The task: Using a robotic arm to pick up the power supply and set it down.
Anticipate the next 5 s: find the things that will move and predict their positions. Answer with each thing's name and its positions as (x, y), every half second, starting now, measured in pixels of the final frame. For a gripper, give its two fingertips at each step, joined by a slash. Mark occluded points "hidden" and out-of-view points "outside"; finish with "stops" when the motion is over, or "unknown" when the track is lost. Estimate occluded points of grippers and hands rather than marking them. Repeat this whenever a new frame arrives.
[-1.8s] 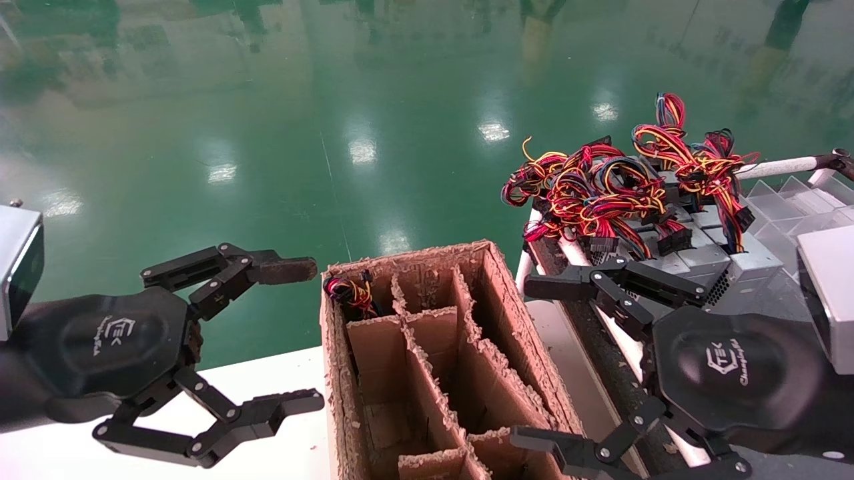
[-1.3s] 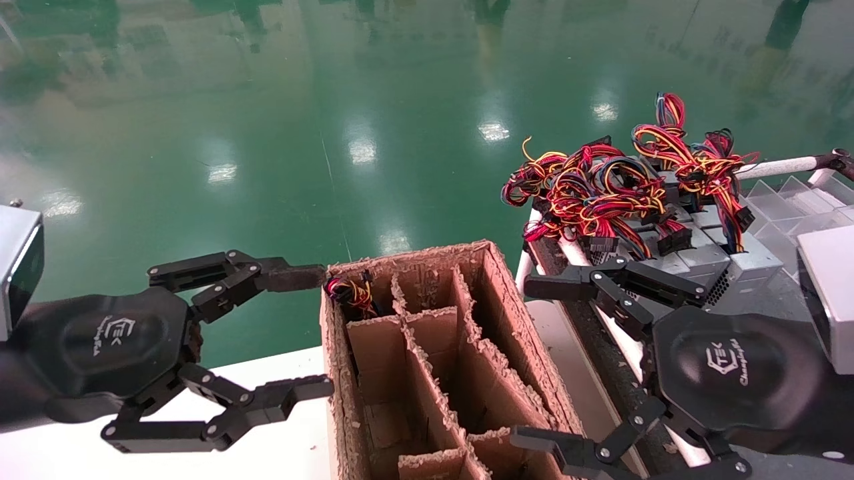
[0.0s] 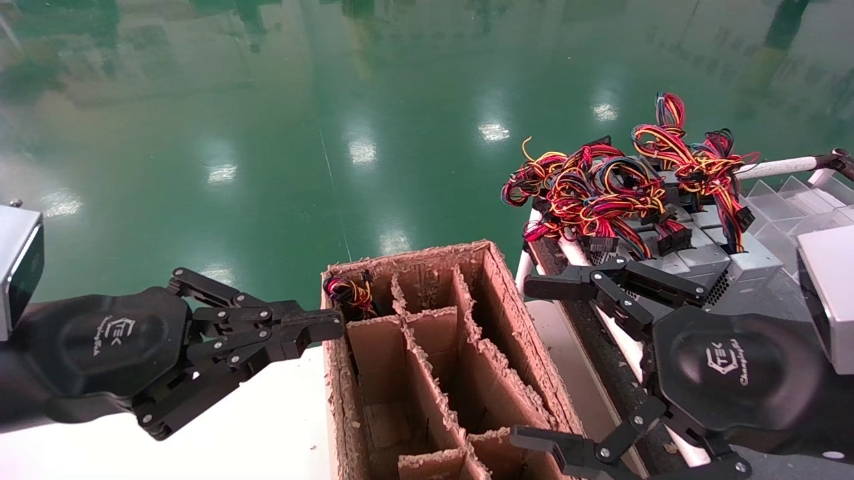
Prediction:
grey power supply with coloured cables: (359, 313) (359, 313) (359, 313) (359, 313) (359, 313) (359, 313) (359, 313) (359, 313) (355, 312) (375, 280) (399, 244)
robot's left gripper: (344, 326)/(344, 317) (344, 332)/(343, 312) (338, 358)/(336, 290) (324, 387)/(323, 270) (317, 398)/(317, 264) stops
robot's right gripper: (516, 433)/(523, 314) (512, 421)/(522, 311) (481, 367)/(502, 290) (440, 349)/(467, 289) (365, 329)/(398, 285) (328, 312)/(367, 278) (325, 310)/(360, 282) (328, 302)/(350, 286) (328, 292)/(337, 286) (343, 246)/(350, 241) (385, 166)/(391, 163)

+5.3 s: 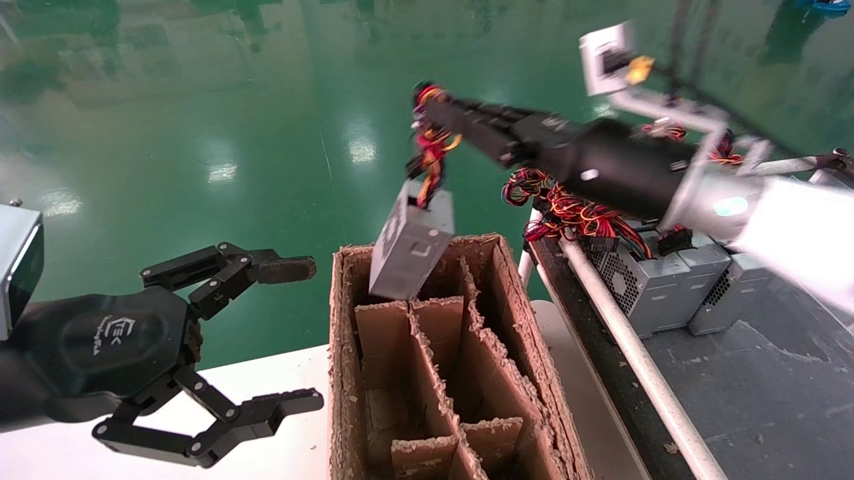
grey power supply with coloured cables: (416, 217) (527, 217) (608, 257) (681, 263) (757, 288) (734, 300) (711, 311) (694, 320) stops
robot's right gripper: (429, 118)/(435, 115) (533, 90)/(538, 86) (659, 120)/(661, 115) (754, 149)/(757, 145) (798, 187)/(802, 184) (745, 229)/(748, 225) (725, 232)/(728, 228) (729, 226)/(736, 218) (737, 198)/(753, 181) (672, 232)/(690, 195) (610, 282)/(624, 224)

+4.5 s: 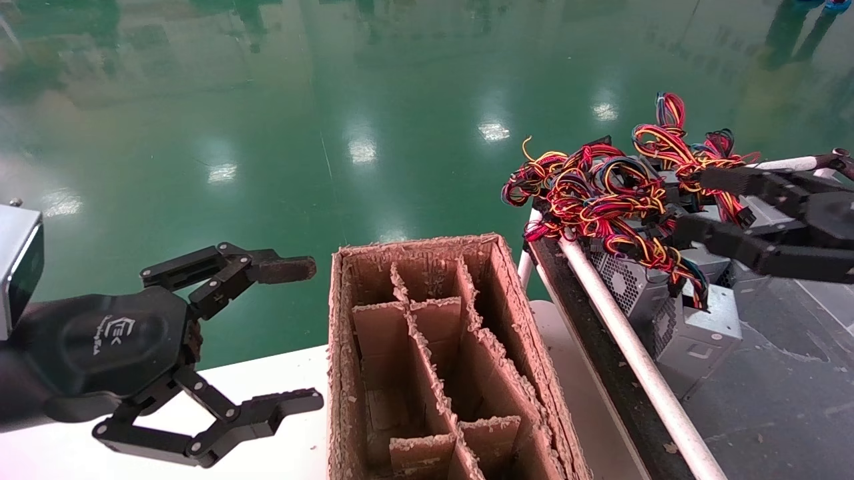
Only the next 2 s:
robot's right gripper: (672, 232)/(690, 195) (610, 282)/(624, 224) (558, 348)/(568, 264) (517, 432)/(525, 313) (512, 444)/(519, 320)

